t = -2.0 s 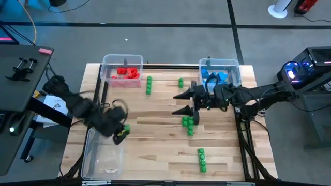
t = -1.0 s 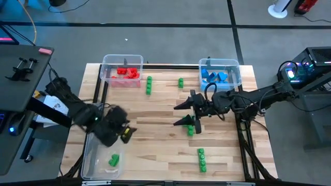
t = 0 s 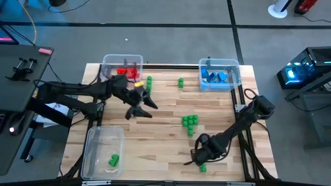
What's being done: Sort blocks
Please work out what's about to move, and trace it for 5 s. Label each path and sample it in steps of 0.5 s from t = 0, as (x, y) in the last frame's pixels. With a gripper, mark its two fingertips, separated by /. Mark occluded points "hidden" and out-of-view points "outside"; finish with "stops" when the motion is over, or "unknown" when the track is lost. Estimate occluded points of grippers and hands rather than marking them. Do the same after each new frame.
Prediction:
long green block: (202, 160) (195, 149) (188, 138) (165, 135) (139, 134) (112, 133) (115, 134) (117, 136) stops
robot's left gripper: (158, 109)/(153, 117) (134, 81)/(126, 90) (126, 81)/(120, 89) (122, 78)/(114, 85) (122, 76)/(113, 82) (122, 76)/(113, 82) (122, 77)/(113, 83) (123, 78)/(115, 84) (125, 79)/(118, 85) stops
robot's right gripper: (202, 157)/(210, 156) (200, 159)/(206, 158) (193, 141)/(194, 141) (154, 115)/(154, 115) (123, 124)/(123, 124) (110, 129)/(110, 129) (110, 131)/(110, 123) (142, 121)/(142, 113) (179, 132)/(180, 124) (191, 136)/(199, 134) (189, 128)/(195, 128)

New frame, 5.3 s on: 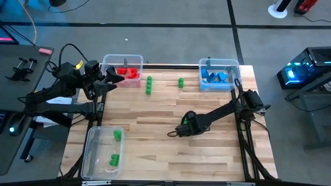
long green block: hidden (184, 124) (165, 123) (128, 129) (110, 130) (110, 135) (110, 148) stops
short green block: (185, 121) (177, 123) hidden (176, 123) (176, 123) (176, 123) (176, 123) (176, 123) hidden hidden hidden
robot's left gripper: (125, 78)/(118, 85) (125, 78)/(118, 85) (125, 76)/(118, 83) (125, 76)/(118, 83) (125, 77)/(119, 83) (128, 77)/(122, 84) (128, 77)/(122, 84) (128, 77)/(123, 84) (131, 79)/(126, 86) (144, 98)/(144, 103) (154, 112)/(155, 119)
robot's right gripper: (189, 130)/(194, 130) (194, 134)/(194, 134) (167, 126)/(167, 126) (130, 131)/(130, 131) (114, 132)/(114, 132) (113, 135)/(114, 129) (128, 124)/(130, 115) (172, 127)/(173, 119) (175, 123)/(180, 116) (176, 125)/(181, 119) (179, 125)/(182, 121)

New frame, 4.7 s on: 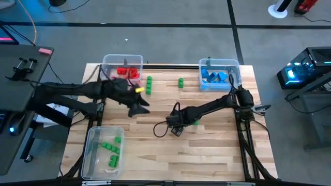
short green block: hidden hidden hidden (159, 121) (158, 122) (155, 123) (137, 124) (112, 142) (102, 158) (105, 155) (105, 154)
robot's left gripper: (149, 105)/(149, 112) (153, 114)/(153, 121) (147, 103)/(146, 111) (155, 113)/(153, 123) (160, 118)/(158, 128) (158, 122)/(158, 125) (138, 111)/(138, 114) (107, 150)/(107, 153) (98, 156)/(99, 162) (123, 125)/(125, 132) (146, 95)/(154, 99)
robot's right gripper: (179, 126)/(183, 121) (179, 124)/(180, 122) (169, 119)/(169, 119) (161, 119)/(161, 119) (162, 122)/(162, 122) (161, 125)/(161, 124) (161, 120)/(163, 114) (162, 117)/(164, 111) (164, 118)/(165, 112) (161, 120)/(162, 114) (165, 105)/(167, 100)

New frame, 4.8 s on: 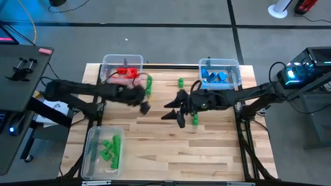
long green block: (149, 85) (149, 85) (149, 85) (149, 85) (150, 86) (160, 89) (137, 116) (114, 143) (106, 161) stops
robot's left gripper: (142, 101)/(148, 107) (143, 92)/(152, 94) (146, 95)/(155, 95) (147, 91)/(155, 92) (149, 91)/(154, 92) (155, 94)/(157, 97) (118, 131)/(118, 133) (79, 149)/(80, 152) (91, 151)/(91, 157) (147, 105)/(148, 113) (166, 118)/(165, 122)
robot's right gripper: (163, 113)/(164, 108) (166, 103)/(168, 98) (166, 104)/(168, 98) (167, 105)/(169, 99) (167, 105)/(169, 99) (167, 105)/(169, 99) (168, 100)/(170, 94) (168, 96)/(170, 90) (168, 102)/(170, 96) (182, 112)/(185, 108) (198, 114)/(204, 113)

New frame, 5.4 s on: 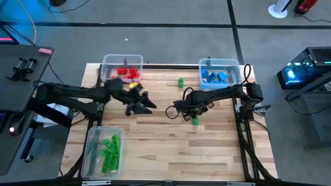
short green block: (195, 120) (195, 120) (195, 120) (188, 118) (172, 114) (165, 116) (163, 121) (162, 120) (162, 120) (161, 120) (148, 125)
robot's left gripper: (157, 109)/(154, 114) (144, 97)/(141, 103) (148, 97)/(145, 103) (148, 97)/(146, 103) (151, 100)/(149, 106) (158, 114)/(156, 122) (160, 114)/(158, 122) (161, 115)/(161, 124) (163, 117)/(162, 125) (163, 118)/(163, 122) (152, 118)/(152, 121)
robot's right gripper: (196, 115)/(201, 113) (196, 122)/(201, 121) (194, 122)/(199, 122) (195, 122)/(196, 122) (169, 114)/(169, 114) (167, 116)/(167, 116) (165, 119)/(165, 119) (164, 119)/(164, 119) (164, 119)/(164, 119) (164, 119)/(164, 119) (165, 118)/(166, 113)

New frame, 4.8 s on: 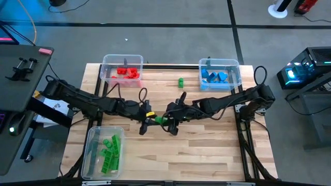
short green block: (160, 120) (130, 134) (106, 144) (104, 143) stops
robot's left gripper: (161, 119)/(160, 122) (127, 134)/(127, 137) (99, 147)/(100, 150) (99, 146)/(100, 154) (121, 104)/(121, 114) (136, 111)/(134, 118) (136, 111)/(134, 118) (135, 110)/(133, 118) (132, 104)/(129, 112) (132, 93)/(132, 100) (133, 92)/(133, 97)
robot's right gripper: (163, 120)/(164, 118) (166, 112)/(169, 106) (168, 109)/(172, 103) (170, 110)/(173, 104) (174, 79)/(180, 78) (178, 80)/(184, 78) (178, 85)/(184, 85) (180, 88)/(181, 88) (181, 92)/(181, 92) (182, 75)/(182, 75) (182, 78)/(182, 78)

